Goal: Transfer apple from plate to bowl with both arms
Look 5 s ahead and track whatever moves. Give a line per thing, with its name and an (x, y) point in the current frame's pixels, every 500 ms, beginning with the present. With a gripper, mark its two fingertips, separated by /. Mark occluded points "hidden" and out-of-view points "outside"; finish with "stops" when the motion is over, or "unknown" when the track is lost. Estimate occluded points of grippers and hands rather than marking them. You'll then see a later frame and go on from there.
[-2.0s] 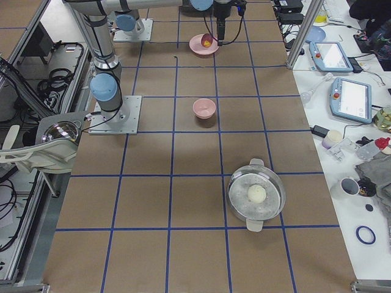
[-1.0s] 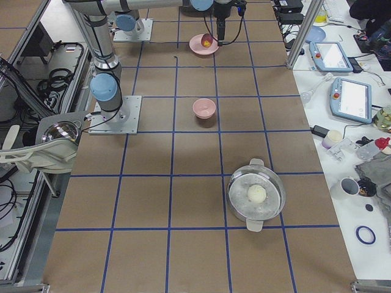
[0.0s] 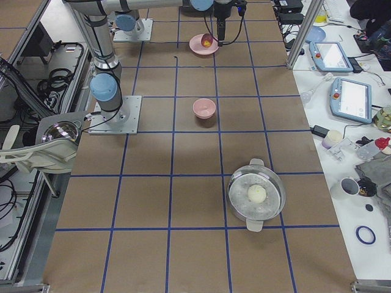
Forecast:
red-yellow apple: (207, 40) (207, 40) (207, 40) (207, 40) (208, 39) (208, 38) (210, 37) (213, 35) hidden hidden hidden
robot's left gripper: outside outside outside/(210, 4) (209, 21)/(209, 29) (207, 33)/(208, 41) (209, 37)/(210, 43) (213, 32)/(214, 37) (216, 32)/(218, 37) stops
robot's right gripper: (220, 35)/(220, 46) (220, 36)/(220, 46) (220, 36)/(220, 46) (220, 36)/(220, 46) (220, 35)/(220, 46) (220, 35)/(220, 46) (220, 36)/(220, 46) (220, 36)/(220, 46) (220, 36)/(220, 46) (219, 46)/(220, 58) (213, 86)/(213, 99)

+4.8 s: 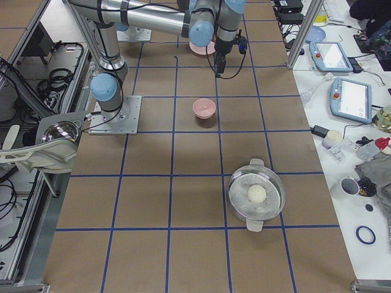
red-yellow apple: hidden hidden (218, 34) (219, 33) (218, 32) (218, 32) hidden hidden (204, 60) (201, 67) (200, 71)
small pink bowl: (204, 109) (204, 109) (204, 109) (203, 101) (204, 85) (204, 76) stops
robot's left gripper: (216, 34)/(219, 38) (218, 33)/(221, 37) (219, 32)/(222, 36) (221, 31)/(223, 35) (220, 31)/(223, 35) (220, 30)/(222, 34) (219, 31)/(222, 35) (210, 44)/(213, 49) (206, 58)/(209, 63) (203, 67)/(206, 71) (202, 69)/(205, 74)
robot's right gripper: (216, 65)/(217, 77) (207, 104)/(207, 116) (202, 115)/(202, 121) (205, 113)/(205, 113) (207, 88)/(207, 88) (201, 82)/(200, 85) (210, 73)/(210, 84) (212, 48)/(212, 60) (213, 40)/(213, 52) stops

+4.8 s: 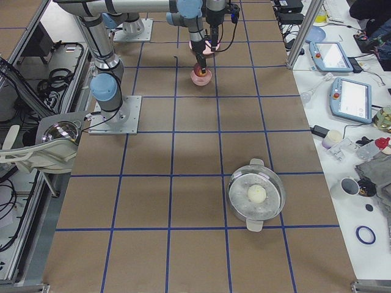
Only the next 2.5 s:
robot's left gripper: (202, 69)/(204, 74) (202, 67)/(206, 74) (205, 61)/(207, 68) (210, 36)/(211, 43) (207, 4)/(208, 11) outside

